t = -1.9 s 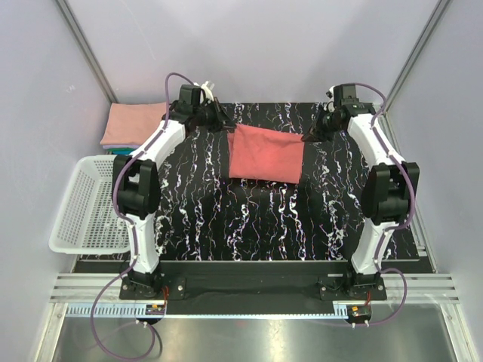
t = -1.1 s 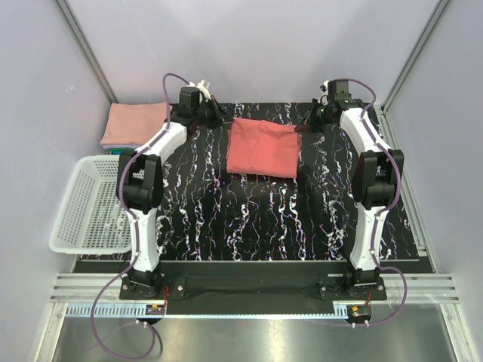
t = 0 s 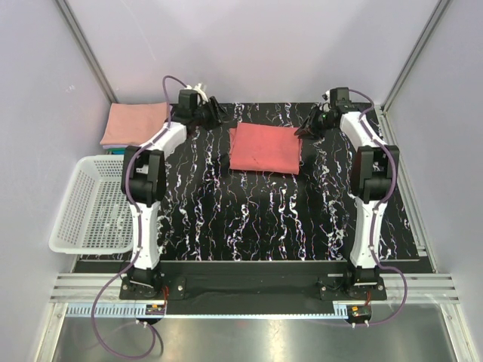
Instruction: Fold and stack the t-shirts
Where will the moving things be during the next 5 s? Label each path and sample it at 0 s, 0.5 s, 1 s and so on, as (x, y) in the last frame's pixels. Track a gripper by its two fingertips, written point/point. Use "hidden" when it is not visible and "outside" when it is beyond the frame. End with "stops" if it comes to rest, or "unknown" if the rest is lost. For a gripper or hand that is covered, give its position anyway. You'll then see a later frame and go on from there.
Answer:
robot's left gripper: (225, 123)/(232, 120) (246, 169)/(253, 167) (242, 134)/(250, 131) (246, 162)/(253, 159) (243, 156)/(251, 152) (232, 152)/(240, 148) (217, 144)/(227, 141) (223, 150)/(235, 147) (221, 146)/(233, 142) (231, 150)/(232, 150) (218, 158)/(229, 155)
robot's right gripper: (295, 135)/(298, 137) (291, 161)/(292, 162) (291, 138)/(294, 142) (296, 145)/(298, 147) (275, 149)/(277, 151) (278, 169)/(280, 171) (287, 135)/(291, 138) (293, 142)/(298, 147) (297, 129)/(304, 136) (296, 127)/(303, 134) (298, 133)/(307, 139)

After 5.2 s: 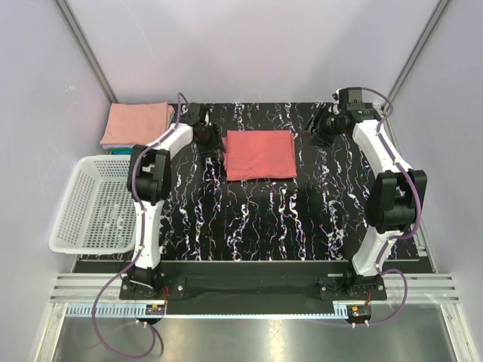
red folded t-shirt: (260, 155) (260, 155) (260, 155) (241, 149) (199, 135) (172, 123) (152, 114) (148, 112) (148, 119) (142, 124) (142, 124)
robot's left gripper: (215, 156)/(225, 152) (224, 159)/(235, 154) (231, 157)/(231, 157) (214, 142)/(214, 142) (177, 120)/(177, 120) (151, 97)/(151, 97) (126, 100)/(126, 100) (118, 93)/(118, 93) (113, 110)/(113, 110) (89, 121)/(104, 117) (144, 102)/(162, 98)
robot's right gripper: (299, 136)/(308, 143) (299, 134)/(308, 139) (299, 134)/(308, 139) (296, 125)/(304, 131) (290, 124)/(296, 130) (287, 116)/(293, 123) (286, 113)/(292, 119) (285, 112)/(291, 118) (285, 115)/(291, 121) (288, 114)/(294, 121) (286, 114)/(298, 128)

